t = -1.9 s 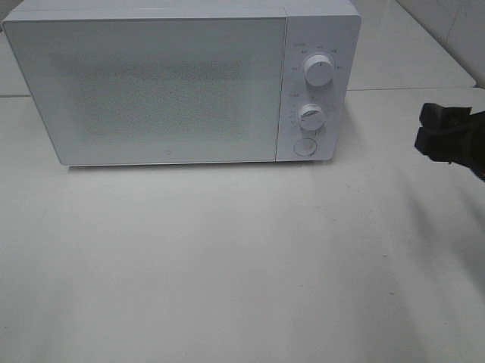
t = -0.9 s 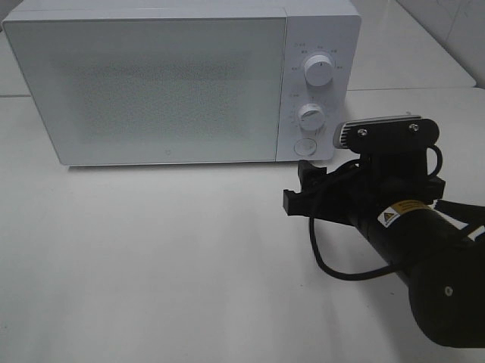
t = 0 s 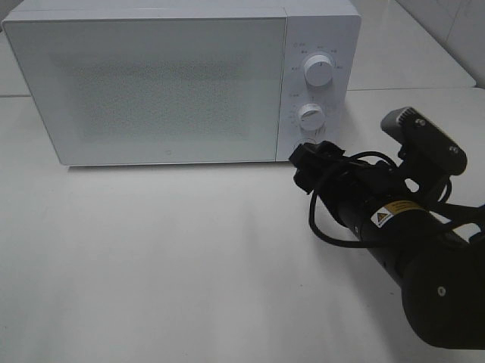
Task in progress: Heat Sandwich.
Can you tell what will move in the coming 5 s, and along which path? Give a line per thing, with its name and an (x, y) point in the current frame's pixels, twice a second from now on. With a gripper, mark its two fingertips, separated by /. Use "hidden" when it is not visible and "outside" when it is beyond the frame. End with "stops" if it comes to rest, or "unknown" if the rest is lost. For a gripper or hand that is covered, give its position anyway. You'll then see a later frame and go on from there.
white microwave door: (155, 92) (155, 92) (155, 92) (155, 92) (155, 92) (155, 92) (155, 92) (155, 92) (155, 92) (155, 92) (141, 116)
black robot gripper: (307, 148)/(350, 185) (327, 153)/(333, 204) (322, 173)/(326, 189) (322, 162)/(324, 173) (310, 155)/(312, 161) (306, 150)/(307, 155) (306, 148)/(307, 153) (305, 147)/(306, 151) stops

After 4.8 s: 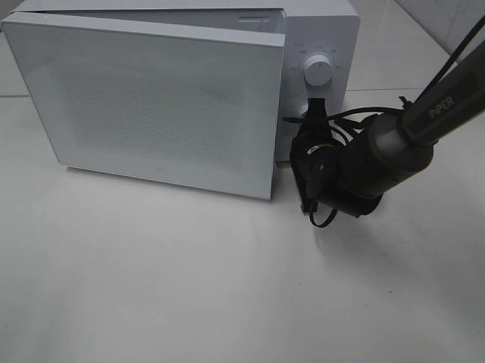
white microwave door: (152, 105) (125, 133) (97, 161) (86, 172) stops
black robot gripper: (302, 144)/(303, 149) (302, 145)/(303, 149) (302, 145)/(303, 150) (303, 151)/(304, 156) (305, 161)/(306, 166) (306, 171)/(308, 175) (291, 193)/(294, 198) (304, 204)/(308, 208) (326, 211)/(336, 215) (342, 206)/(356, 214) (331, 155)/(340, 190)

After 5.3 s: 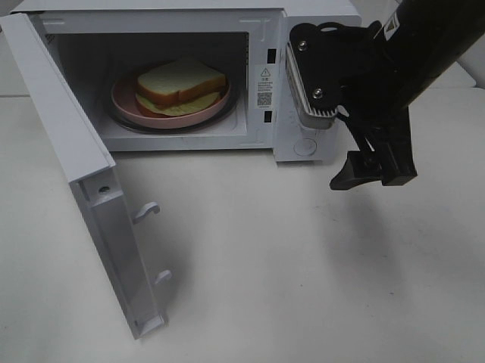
black robot gripper: (327, 130)/(333, 187) (293, 119)/(297, 180) (261, 111)/(265, 164) (229, 103)/(233, 149) (205, 100)/(209, 141) (194, 102)/(197, 140) (184, 98)/(186, 133) (181, 103)/(182, 134) (180, 111)/(181, 132) (179, 118)/(179, 127) (181, 119)/(181, 127)

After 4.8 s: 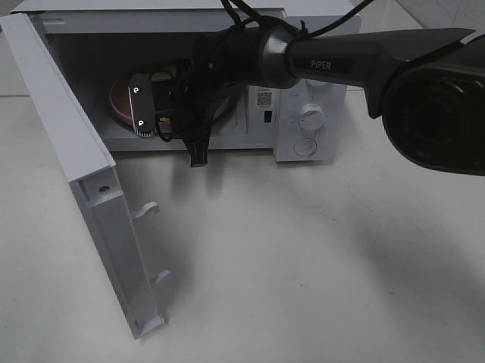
pink plate: (170, 98) (178, 96) (174, 100) (174, 109) (176, 116) (203, 122) (241, 131) (287, 148) (330, 158) (384, 146) (455, 140)
sandwich: (179, 89) (187, 87) (184, 92) (184, 100) (187, 107) (213, 113) (252, 122) (300, 137) (345, 147) (400, 137) (461, 133)
black robot gripper: (177, 120)/(178, 128) (185, 118)/(186, 125) (194, 119)/(192, 126) (205, 128)/(203, 135) (214, 135)/(212, 143) (243, 147)/(241, 157) (282, 164)/(279, 176) (327, 188)/(325, 203) (371, 203)/(369, 222) (421, 195)/(416, 214) (468, 185)/(466, 201)

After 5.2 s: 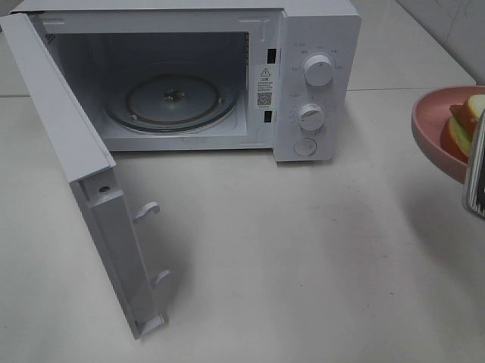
pink plate: (483, 141) (483, 127) hidden hidden hidden (483, 275) (483, 253) stops
sandwich: (483, 135) hidden hidden hidden hidden hidden (483, 247) stops
black robot gripper: (483, 181)/(483, 197) outside outside outside (480, 244)/(477, 256) (468, 253)/(460, 263) (454, 253)/(439, 265) (458, 250)/(420, 269) (461, 243)/(416, 263) (477, 242)/(427, 245) outside

